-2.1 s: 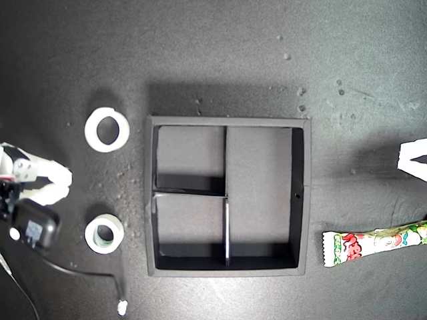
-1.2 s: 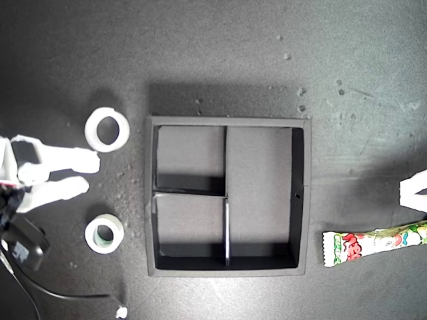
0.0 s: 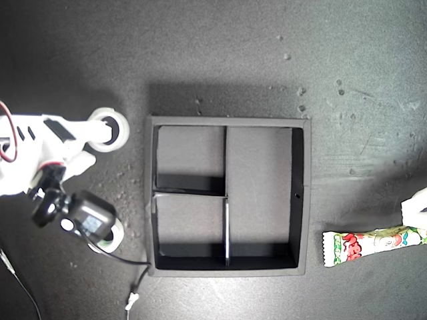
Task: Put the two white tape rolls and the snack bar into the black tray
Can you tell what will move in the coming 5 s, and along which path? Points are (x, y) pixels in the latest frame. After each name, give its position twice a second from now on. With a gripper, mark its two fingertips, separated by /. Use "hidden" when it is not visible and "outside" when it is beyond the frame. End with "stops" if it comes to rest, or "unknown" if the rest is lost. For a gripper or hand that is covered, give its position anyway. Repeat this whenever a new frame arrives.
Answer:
thin white tape roll: (107, 130) (104, 131) (149, 145) hidden hidden hidden hidden (185, 157) stops
green wrapped snack bar: (390, 239) (390, 239) (390, 239) (390, 239) (390, 239) (390, 239) (390, 235) (390, 231) (368, 210) (310, 173) (283, 161)
robot's left gripper: (97, 157)/(105, 143) (104, 151)/(105, 149) (143, 164)/(144, 162) (170, 169)/(171, 167) (179, 180)/(183, 175) (189, 182)/(200, 169) (176, 236)/(186, 224) (120, 255)/(128, 246) (88, 252)/(94, 243) (93, 258)/(99, 249) (97, 261)/(103, 252)
robot's right gripper: (396, 220)/(396, 220) (397, 228)/(394, 208) (402, 238)/(396, 197) (395, 271)/(383, 234) (412, 270)/(404, 232) (412, 267)/(406, 231) (406, 248)/(405, 236) (391, 243)/(391, 241) (384, 210)/(384, 209) (320, 167)/(320, 166) (287, 154)/(286, 154)

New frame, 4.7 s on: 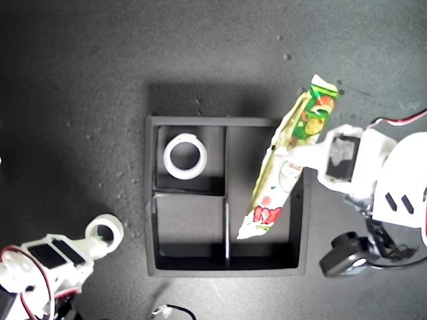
thick white tape roll: (104, 234) (104, 234) (101, 230) (91, 230) (118, 238) (163, 245) (178, 243) stops
green wrapped snack bar: (287, 158) (281, 163) (283, 168) (278, 179) (272, 185) stops
robot's left gripper: (94, 262)/(100, 253) (98, 258)/(104, 249) (97, 250)/(103, 239) (99, 241)/(100, 239) (100, 245)/(101, 243) (164, 267)/(166, 265) (167, 261)/(178, 248) (114, 222)/(114, 221) (78, 181)/(78, 180) (69, 168)/(69, 167) (72, 166)/(72, 166)
robot's right gripper: (295, 161)/(295, 161) (284, 161)/(284, 161) (287, 178)/(286, 177) (300, 180)/(280, 175) (336, 161)/(335, 160) (367, 190)/(367, 190) (376, 221)/(376, 221) (424, 222)/(424, 222) outside outside (417, 168)/(417, 168)

